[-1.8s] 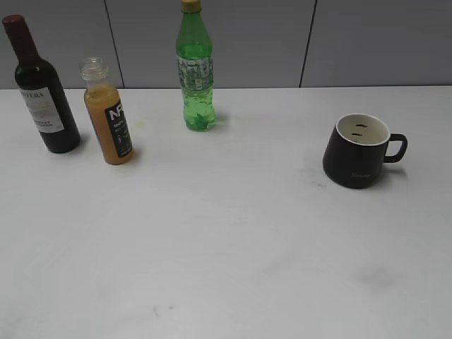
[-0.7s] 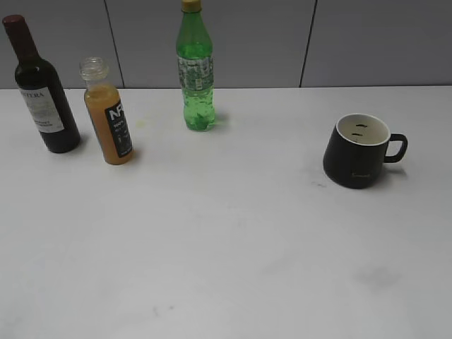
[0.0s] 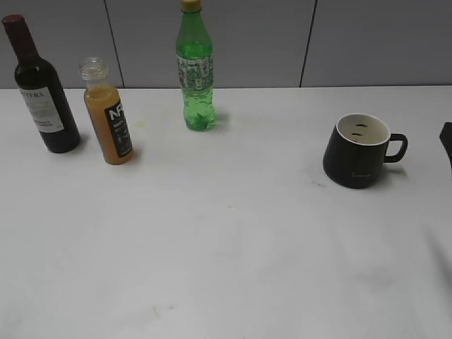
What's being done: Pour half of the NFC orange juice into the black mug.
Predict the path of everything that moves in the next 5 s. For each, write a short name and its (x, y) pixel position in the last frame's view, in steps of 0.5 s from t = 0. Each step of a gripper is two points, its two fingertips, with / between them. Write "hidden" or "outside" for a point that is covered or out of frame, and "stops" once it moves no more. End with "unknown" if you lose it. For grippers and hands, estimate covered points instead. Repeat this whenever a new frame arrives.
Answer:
black mug: (362, 151) (362, 151) (362, 151) (362, 151) (362, 151) (362, 151) (361, 151) (359, 150) (361, 151) (361, 136) (298, 131)
robot's right gripper: outside (418, 180)/outside (411, 179)/outside (400, 163)/(444, 161) (394, 157)/(437, 153) (390, 146)/(431, 142) (385, 145)/(424, 141) (379, 139)/(415, 135) (387, 139)/(390, 138) (390, 130)/(392, 129) (331, 96)/(334, 95)

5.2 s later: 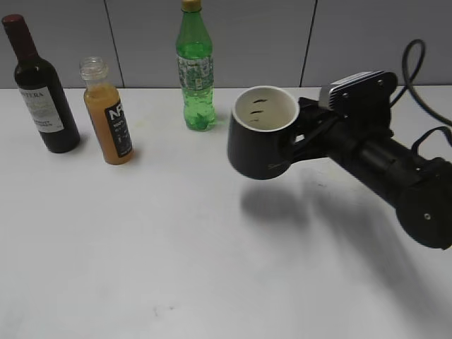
black mug: (267, 132) (231, 178) (210, 209) (212, 215) (214, 214) (209, 217) stops
robot's right gripper: (291, 105)/(294, 104) (232, 155)/(234, 154) (234, 176)/(236, 175) (234, 179)/(237, 178) (234, 184)/(244, 178) (231, 196)/(260, 180) (243, 206)/(276, 188) (283, 234)/(317, 209) (291, 189)/(330, 166) (297, 248)/(330, 219) (383, 273)/(420, 238)

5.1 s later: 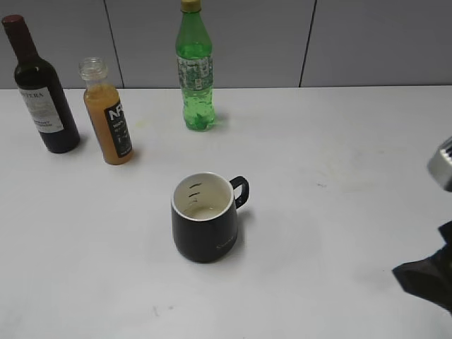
robot's right gripper: (403, 273)/(441, 238) outside outside stops

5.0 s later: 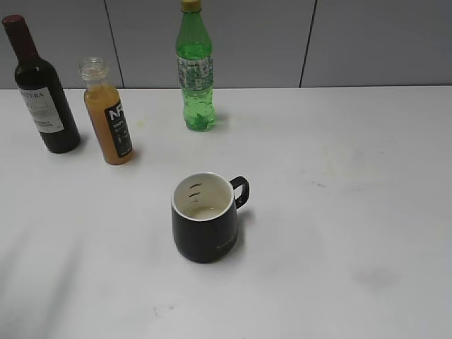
NFC orange juice bottle: (107, 114) (107, 114) (107, 114) (107, 114) (107, 113) (109, 112) (109, 113) (111, 110) (135, 121) (147, 126) (153, 129)
robot's left gripper: outside (12, 104)/(57, 115) (65, 119)/(102, 131) (89, 111)/(122, 121) (104, 113)/(134, 123) (117, 117)/(139, 126) (117, 117)/(139, 126) (120, 114)/(142, 127) (149, 127)/(168, 145) (159, 126)/(177, 145) (161, 124)/(176, 149)

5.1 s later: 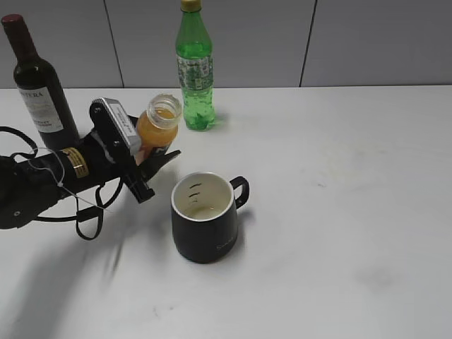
NFC orange juice bottle: (155, 131) (156, 132) (159, 134) (162, 139) (163, 143) stops
robot's left gripper: (161, 123)/(175, 150) (159, 114)/(170, 142) (160, 107)/(169, 135) (161, 104)/(167, 133) (163, 105)/(166, 132) stops

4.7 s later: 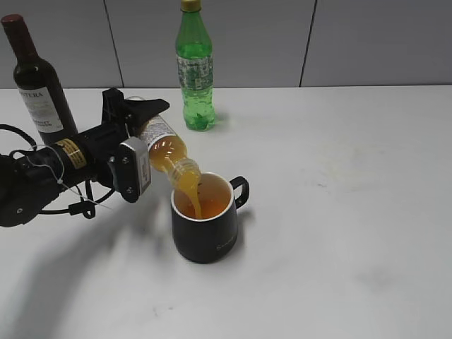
NFC orange juice bottle: (162, 145) (162, 145) (162, 144) (162, 144) (162, 144) (162, 144) (162, 144) (157, 138) (140, 122) (122, 106) (110, 97)
robot's left gripper: (165, 105)/(164, 129) (165, 105)/(164, 129) (165, 104)/(164, 128) (165, 104)/(164, 128) (165, 104)/(165, 128) (165, 103)/(164, 127) (165, 103)/(164, 127) (163, 102)/(166, 128) (155, 102)/(173, 128) (139, 102)/(162, 111) (118, 106)/(142, 112)

